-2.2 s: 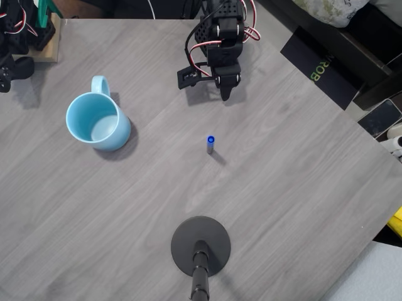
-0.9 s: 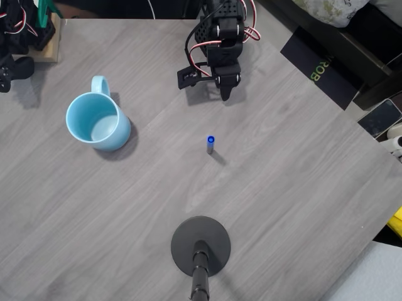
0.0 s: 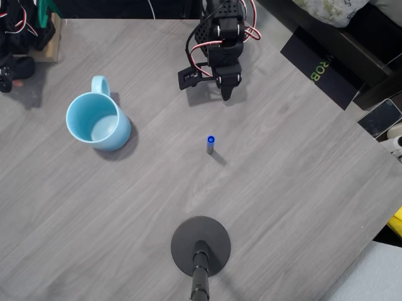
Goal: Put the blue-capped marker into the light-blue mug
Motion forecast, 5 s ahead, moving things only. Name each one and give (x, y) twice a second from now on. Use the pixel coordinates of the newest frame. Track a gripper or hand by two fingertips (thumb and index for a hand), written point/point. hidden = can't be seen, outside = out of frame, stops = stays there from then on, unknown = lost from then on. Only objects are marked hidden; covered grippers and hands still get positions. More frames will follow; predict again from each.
black robot gripper: (225, 100)/(226, 100) (223, 100)/(224, 100) (212, 99)/(214, 100) (203, 113)/(206, 112) (196, 122)/(204, 123) (202, 124)/(220, 127) (196, 134)/(217, 138) (190, 143)/(212, 147) (201, 143)/(223, 146) (200, 146)/(220, 149) (195, 147)/(210, 149)

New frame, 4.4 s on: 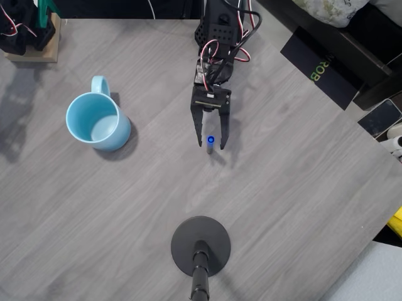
blue-capped marker: (210, 145) (204, 144) (198, 142) (178, 137) (137, 126) (99, 107) (89, 102) (91, 110) (94, 117) (96, 119) (116, 120)
black robot gripper: (200, 146)/(222, 149) (196, 147)/(212, 149) (192, 148)/(202, 149) (170, 141)/(179, 142) (124, 125)/(133, 129) (82, 103)/(89, 108) (71, 98)/(77, 104) (75, 107)/(80, 112) (78, 114)/(84, 122) (79, 116)/(95, 135) (104, 114)/(110, 118)

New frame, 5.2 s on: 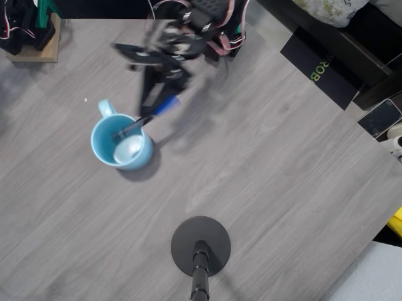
blue-capped marker: (146, 119) (215, 93) (241, 102) (225, 110) (130, 74) (117, 98) (114, 121) (121, 134) (117, 134) (111, 139) (114, 137)
black robot gripper: (140, 117)/(144, 118) (168, 114)/(170, 114) (169, 117)/(183, 123) (175, 119)/(189, 124) (177, 112)/(192, 115) (180, 106)/(197, 108) (190, 107)/(201, 108) (207, 114)/(210, 114) (216, 115)/(218, 115) (219, 112)/(220, 112) (219, 104)/(220, 104)
human hand on the right: outside outside (182, 112)/(210, 112) (212, 122)/(225, 135) (108, 58)/(122, 73) (98, 79)/(112, 91) (97, 104)/(107, 116) (82, 95)/(90, 112) (48, 50)/(57, 71) (45, 38)/(51, 63) (46, 35)/(52, 59)
human hand on the left: outside outside outside outside outside outside outside outside (15, 77)/(6, 93) (20, 71)/(17, 92) (20, 62)/(22, 84)

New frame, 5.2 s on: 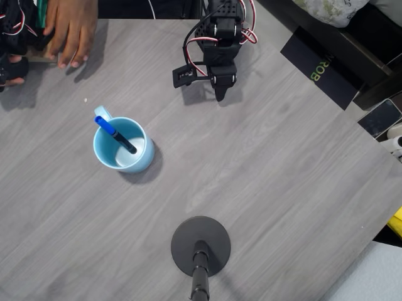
human hand on the right: (46, 33)/(51, 57) (41, 9)/(51, 15) outside outside outside outside outside outside outside outside outside

